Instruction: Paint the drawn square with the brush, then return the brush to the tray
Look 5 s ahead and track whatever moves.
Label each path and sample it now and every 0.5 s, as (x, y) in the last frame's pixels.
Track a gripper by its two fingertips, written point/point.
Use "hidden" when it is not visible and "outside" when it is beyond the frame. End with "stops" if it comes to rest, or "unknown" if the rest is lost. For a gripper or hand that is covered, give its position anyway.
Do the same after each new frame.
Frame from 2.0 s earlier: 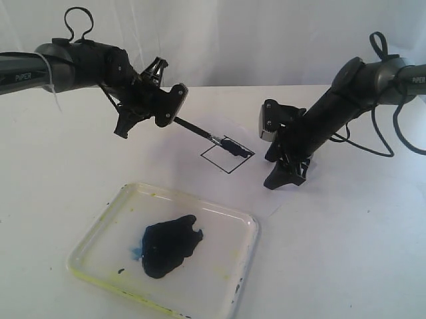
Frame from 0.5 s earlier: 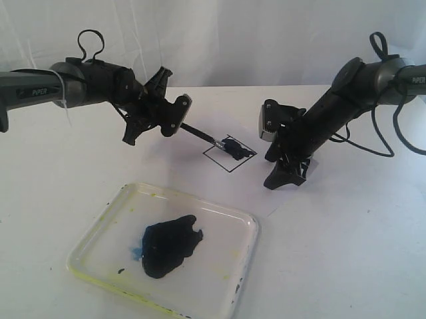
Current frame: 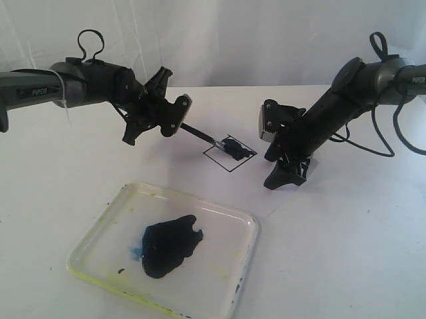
black paintbrush: (190, 129) (186, 134) (182, 136) (181, 137) (179, 136) (179, 141) (179, 140) (175, 143) (170, 141) (168, 140) (166, 138)
white paper with drawn square: (238, 166) (234, 169) (223, 174) (218, 177) (216, 178) (217, 177) (218, 175) (218, 174) stops
robot's left gripper: (166, 111)/(162, 119) (165, 116)/(160, 124) (161, 116)/(156, 123) (160, 118)/(154, 125) (157, 112)/(151, 119) (155, 122)/(149, 130) (158, 120)/(153, 128) (153, 123)/(147, 130) (146, 122)/(141, 129) (145, 113)/(140, 120) (135, 115)/(130, 123)
robot's right gripper: (266, 185)/(265, 159) (266, 185)/(265, 159) (265, 184)/(265, 158) (262, 186)/(265, 162) (258, 181)/(266, 159) stops

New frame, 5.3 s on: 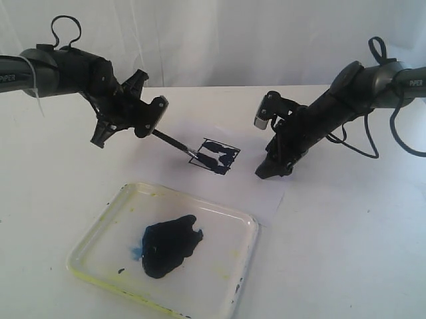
black paintbrush: (164, 137) (161, 140) (156, 139) (149, 136) (157, 133) (171, 135) (175, 139) (173, 139) (168, 136) (162, 132) (165, 134)
robot's left gripper: (138, 118)/(133, 126) (135, 123)/(130, 131) (129, 122)/(124, 129) (120, 118)/(115, 126) (124, 108)/(121, 117) (148, 121)/(143, 129) (150, 119)/(146, 127) (149, 121)/(144, 129) (146, 118)/(141, 125) (131, 114)/(127, 122) (137, 116)/(133, 124)

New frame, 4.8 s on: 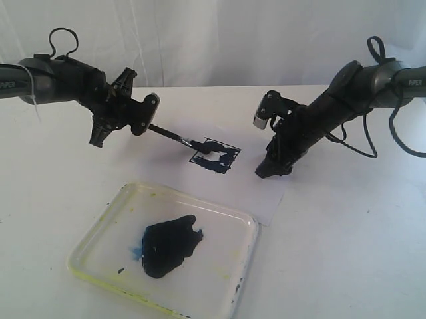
black paintbrush: (158, 130) (176, 140) (165, 134) (161, 128) (169, 117) (176, 128) (178, 134) (174, 131) (169, 128) (164, 124) (163, 128)
robot's left gripper: (130, 114)/(127, 122) (150, 122)/(145, 130) (141, 114)/(136, 121) (129, 111)/(124, 119) (136, 102)/(132, 110) (149, 113)/(145, 121) (148, 115)/(144, 122) (146, 114)/(142, 122) (136, 106)/(132, 114) (128, 105)/(125, 112) (130, 109)/(126, 117)

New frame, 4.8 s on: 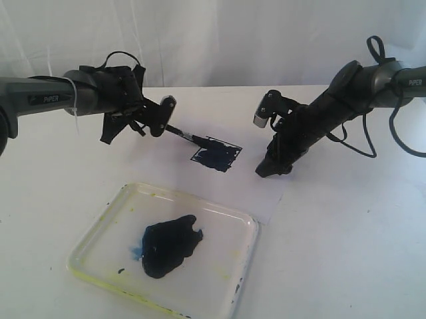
black paintbrush: (162, 126) (163, 132) (160, 135) (158, 139) (163, 132) (168, 125) (173, 118) (143, 135) (112, 153) (91, 209) (88, 224)
robot's left gripper: (130, 107)/(126, 115) (131, 115)/(127, 123) (127, 112)/(122, 120) (124, 119)/(120, 126) (121, 115)/(117, 123) (132, 105)/(129, 113) (146, 103)/(144, 111) (130, 106)/(127, 115) (91, 122)/(89, 132) (57, 204)/(52, 216) (58, 223)/(52, 234)

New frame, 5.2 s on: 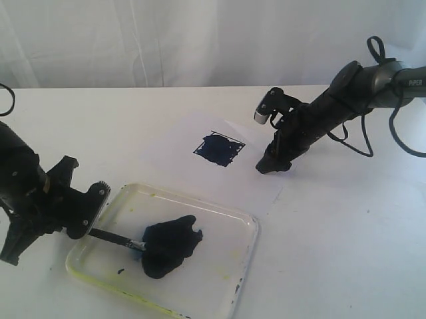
robot's left gripper: (62, 222)/(55, 233) (73, 204)/(54, 238) (75, 173)/(64, 211) (74, 156)/(76, 173) (7, 134)/(10, 135) outside outside outside outside outside outside
robot's right gripper: (259, 173)/(271, 153) (259, 173)/(271, 153) (261, 170)/(273, 150) (266, 148)/(282, 131) (318, 141)/(319, 141) (364, 170)/(364, 170) (396, 195)/(396, 195) outside outside outside outside

